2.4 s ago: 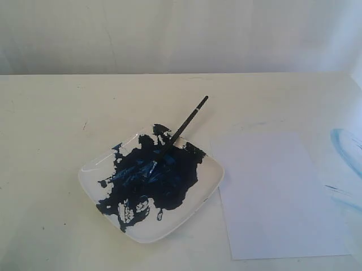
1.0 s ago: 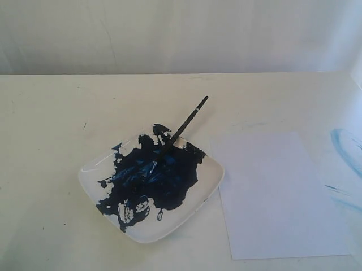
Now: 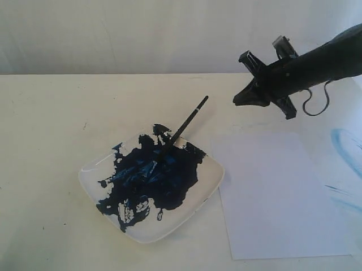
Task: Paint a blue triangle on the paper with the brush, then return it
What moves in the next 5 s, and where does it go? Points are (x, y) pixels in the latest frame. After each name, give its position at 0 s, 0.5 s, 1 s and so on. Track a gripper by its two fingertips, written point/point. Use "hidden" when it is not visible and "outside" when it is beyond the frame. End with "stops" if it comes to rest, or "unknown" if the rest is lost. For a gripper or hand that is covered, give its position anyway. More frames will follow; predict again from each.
robot's right gripper: (234, 102)/(234, 102) (185, 95)/(197, 113) (183, 107)/(196, 128) (173, 108)/(187, 128) (182, 109)/(192, 123) (182, 109)/(192, 123) (181, 109)/(191, 123) (182, 110)/(190, 122) (181, 112)/(190, 123) (183, 114)/(188, 120) (184, 116)/(187, 119)

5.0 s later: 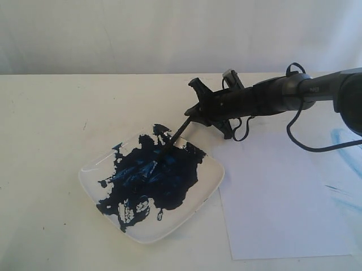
black paintbrush: (174, 139) (173, 129) (183, 87) (171, 83) (171, 82) (173, 77) (201, 59) (248, 65) (270, 68) (277, 71) (315, 60)
robot's right gripper: (184, 116)/(187, 119) (186, 95)/(188, 99) (179, 46)/(183, 48) (153, 41)/(156, 41) (152, 39)/(154, 38) (148, 41)/(150, 39) (187, 6)/(189, 4) outside outside outside outside

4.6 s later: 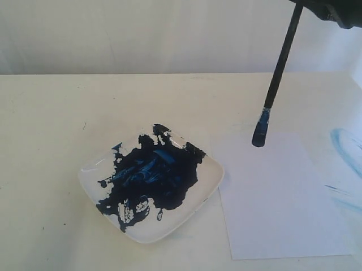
black paintbrush: (279, 71) (324, 58) (326, 66) (324, 68) (322, 70) (319, 72) (317, 73) (316, 74) (304, 67) (326, 59) (306, 63)
robot's left gripper: outside outside (46, 23)/(48, 21) (249, 194)/(251, 195) (262, 204)/(264, 205) (253, 216)/(255, 217) (250, 220)/(252, 220) stops

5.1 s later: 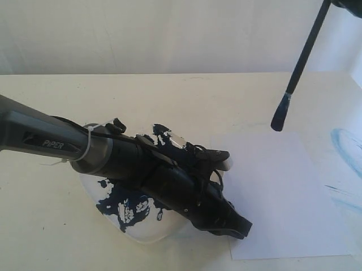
black paintbrush: (301, 64) (286, 71) (300, 66) (291, 71) (292, 75) (291, 78) (292, 81) (293, 85) (294, 85) (293, 78) (292, 85)
robot's right gripper: outside (289, 6)/(295, 6) (305, 1)/(310, 1) (286, 24)/(291, 25) (288, 31)/(293, 32) (289, 34)/(294, 35) (290, 41)/(295, 41) (292, 48)/(297, 48) (299, 51)/(304, 51) (296, 36)/(302, 37) (293, 47)/(298, 47)

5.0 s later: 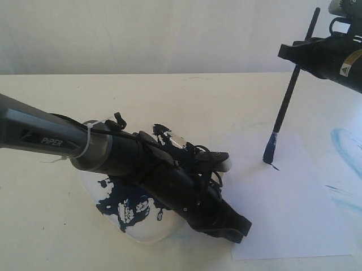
black paintbrush: (292, 85) (303, 93) (309, 95) (298, 78) (279, 77) (265, 77) (264, 75) (267, 76) (270, 76) (284, 71) (283, 87)
robot's right gripper: (293, 47)/(298, 47) (303, 56)/(309, 57) (315, 61)/(320, 62) (313, 26)/(318, 27) (270, 38)/(275, 37) (243, 49)/(247, 47) (278, 21)/(280, 19) (263, 44)/(265, 42) (260, 40)/(262, 39) (286, 14)/(291, 15) (281, 39)/(287, 40)

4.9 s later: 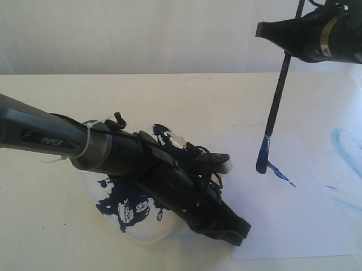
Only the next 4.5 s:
black paintbrush: (281, 86) (291, 89) (303, 90) (297, 100) (292, 110) (292, 113) (293, 112) (294, 110) (296, 103) (301, 101)
robot's right gripper: (281, 38)/(287, 39) (292, 47)/(298, 48) (310, 51)/(316, 54) (305, 68)/(310, 70) (299, 79)/(304, 81) (299, 77)/(304, 79) (300, 78)/(305, 80) (303, 75)/(308, 77) (305, 68)/(311, 70) (314, 64)/(320, 66)

